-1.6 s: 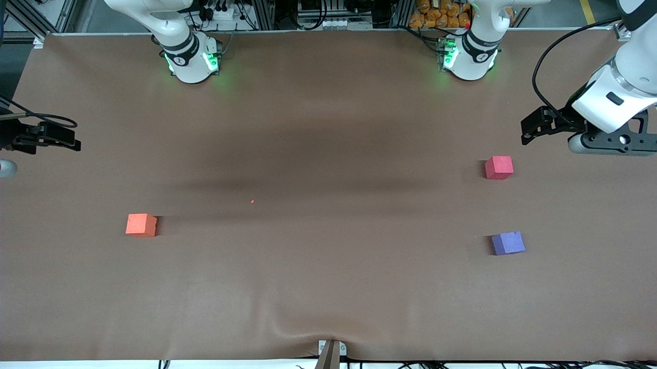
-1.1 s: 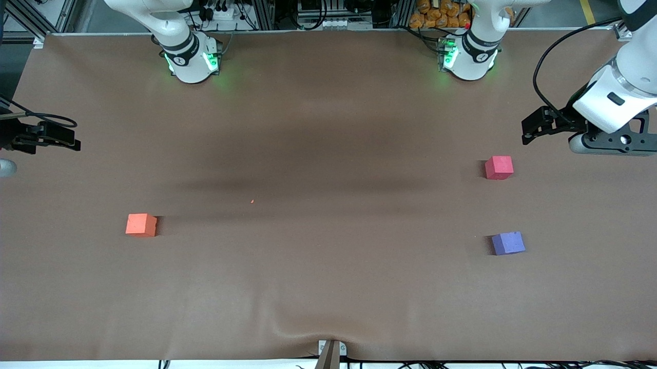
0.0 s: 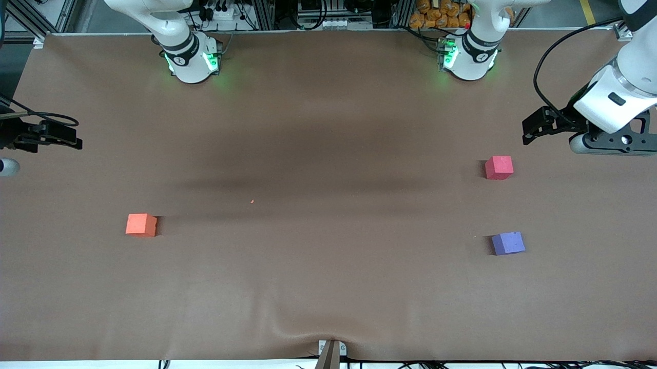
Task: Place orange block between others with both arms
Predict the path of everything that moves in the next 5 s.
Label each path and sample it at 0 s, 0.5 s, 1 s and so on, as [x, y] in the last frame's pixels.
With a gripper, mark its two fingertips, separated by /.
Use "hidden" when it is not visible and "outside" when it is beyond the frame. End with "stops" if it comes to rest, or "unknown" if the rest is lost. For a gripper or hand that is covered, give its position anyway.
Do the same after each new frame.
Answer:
robot's right gripper: [39, 148]/[80, 145] [40, 148]/[81, 145] [42, 148]/[83, 144] [43, 149]/[84, 144] [59, 174]/[98, 170] [117, 231]/[148, 228] [120, 244]/[149, 238] [119, 242]/[147, 236] [121, 236]/[148, 231] [129, 232]/[148, 228] [139, 238]/[154, 235]

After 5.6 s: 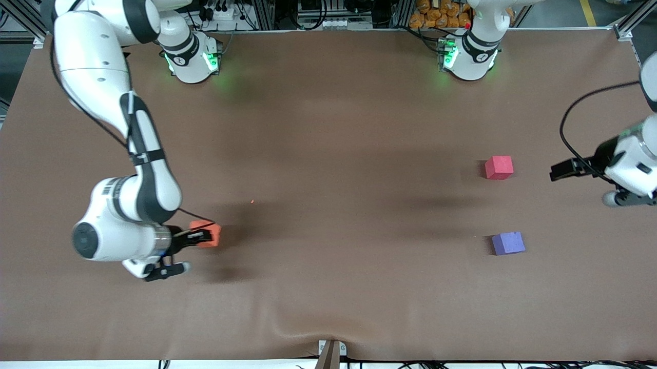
orange block: [205, 234] [268, 210] [310, 191] [319, 184] [319, 184] [319, 184] hidden [319, 184] [359, 192] [409, 201] [458, 210]
robot's left gripper: [552, 177]/[590, 173] [518, 202]/[553, 199] [443, 209]/[476, 208] [423, 206]/[455, 207] [413, 221]/[443, 220] [375, 217]/[404, 215] [322, 195]/[350, 194] [300, 187]/[327, 188] [308, 186]/[329, 186] [364, 219]/[380, 215] [453, 219]/[470, 217]
robot's right gripper: [196, 242]/[210, 238] [267, 220]/[282, 217] [307, 194]/[322, 192] [311, 189]/[326, 187] [306, 190]/[332, 188] [286, 202]/[315, 201] [208, 186]/[240, 186] [129, 166]/[164, 164] [55, 144]/[96, 144] [32, 120]/[73, 121] [27, 136]/[67, 136]

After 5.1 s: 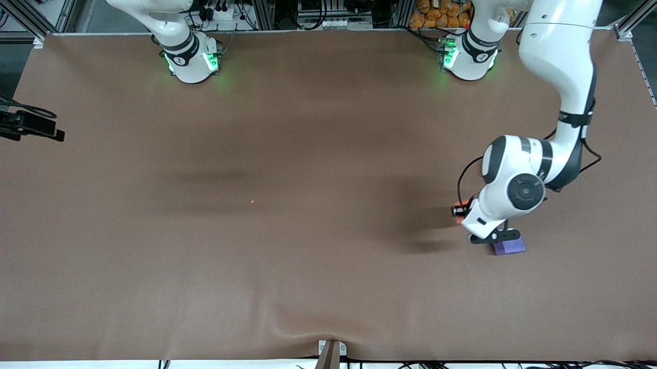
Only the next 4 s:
orange block: [468, 212] [488, 206] [497, 207] stops
robot's left gripper: [458, 212]/[475, 210] [480, 207]/[496, 206] [488, 208]/[503, 207] [489, 207]/[505, 206] [492, 207]/[508, 206] [500, 203]/[530, 202] [531, 169]/[568, 164] [545, 137]/[588, 134] [553, 129]/[598, 130]
robot's right gripper: [22, 137]/[63, 137] [27, 138]/[66, 137] [26, 140]/[67, 139] [19, 139]/[60, 139] [15, 138]/[57, 139] [11, 138]/[53, 139] [13, 138]/[56, 139] [12, 139]/[54, 141] [9, 142]/[51, 143]

